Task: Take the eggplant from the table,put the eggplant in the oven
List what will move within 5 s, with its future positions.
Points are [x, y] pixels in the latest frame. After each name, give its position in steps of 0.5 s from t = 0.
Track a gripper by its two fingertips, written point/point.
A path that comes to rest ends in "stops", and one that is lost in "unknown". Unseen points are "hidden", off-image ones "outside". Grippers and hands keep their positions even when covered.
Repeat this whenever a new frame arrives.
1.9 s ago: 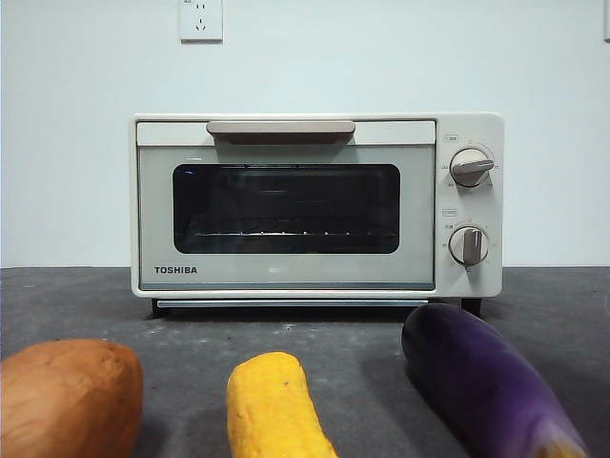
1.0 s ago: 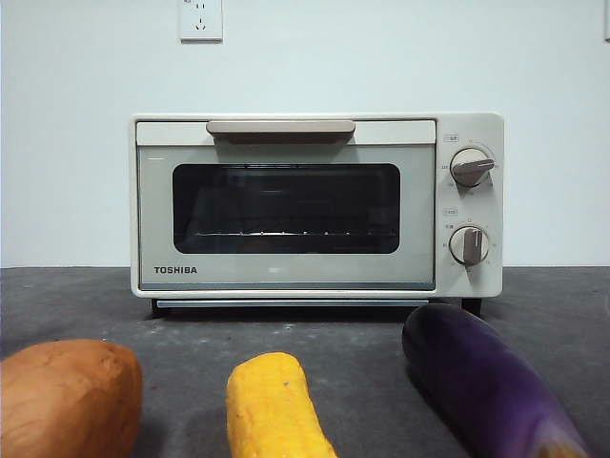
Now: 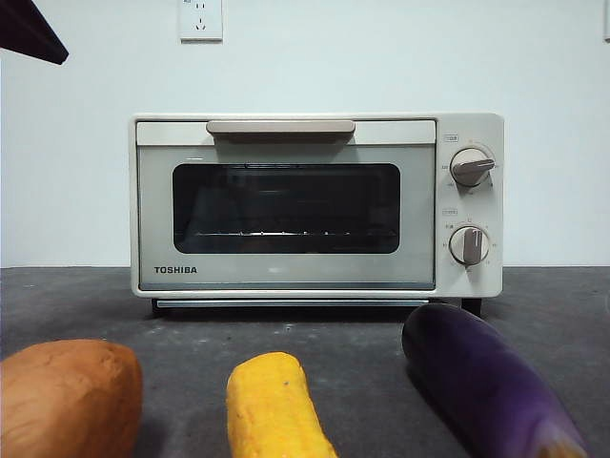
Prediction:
purple eggplant: [490, 385] [490, 385] [490, 385] [479, 392] [492, 353] [542, 164] [589, 19] [599, 4] [583, 9] [454, 68] [342, 153]
oven door with glass window: [286, 204] [286, 204] [286, 204] [286, 204] [286, 204] [286, 204] [286, 204] [283, 211] [280, 295] [280, 308] [280, 307]
left gripper: [61, 63]/[68, 54] [63, 62]/[70, 53] [64, 63]/[70, 54] [60, 69]/[66, 59] [71, 63]/[77, 54] [163, 60]/[170, 52] [253, 109]/[262, 105] [255, 151]/[265, 147] [240, 158]/[250, 153] [120, 82]/[128, 77] outside
right gripper: outside outside outside [441, 368]/[551, 370] [435, 364]/[525, 353] [485, 171]/[553, 160] outside outside outside [356, 111]/[405, 99] [321, 173]/[350, 158]

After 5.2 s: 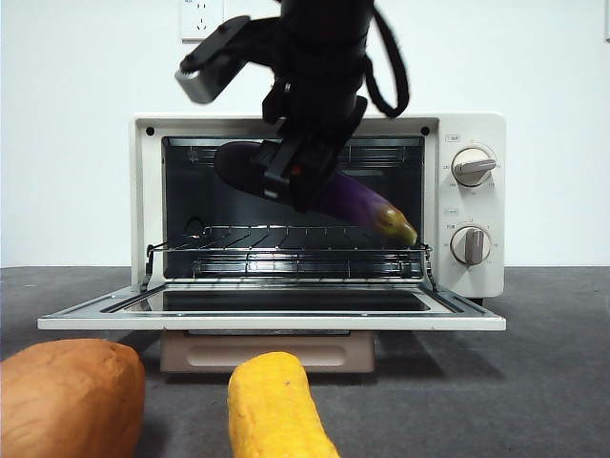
purple eggplant: [310, 188] [306, 213] [299, 219] [296, 219] [296, 219] [296, 219] [296, 219] [297, 217] [300, 210] [304, 207] [308, 208]
oven door with glass window: [280, 307] [280, 307] [280, 307] [280, 307] [280, 307] [280, 307] [280, 307] [281, 303] [284, 273] [286, 238] [288, 203]
left gripper: outside outside outside [10, 226]/[18, 219] [37, 280]/[47, 273] [50, 335]/[59, 327] [52, 357]/[62, 349] [63, 355]/[72, 347] [85, 315]/[93, 306] [110, 250]/[116, 241] [137, 166]/[141, 159]
right gripper: [299, 211]/[316, 193] [290, 238]/[311, 218] [263, 239]/[292, 218] [294, 119]/[307, 104] outside outside outside outside outside outside outside

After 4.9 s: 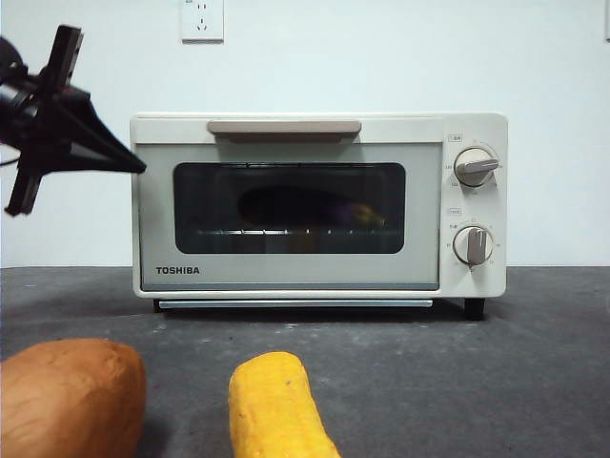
left gripper: [140, 173]/[145, 166] [111, 118]/[117, 111] [86, 3]/[91, 1] [14, 32]/[21, 22] outside outside outside outside outside outside outside
right gripper: outside outside outside [493, 39]/[488, 28] [492, 94]/[487, 83] [493, 88]/[489, 77] [494, 86]/[489, 75] [494, 86]/[489, 74] [494, 87]/[489, 74] [506, 84]/[501, 72] outside

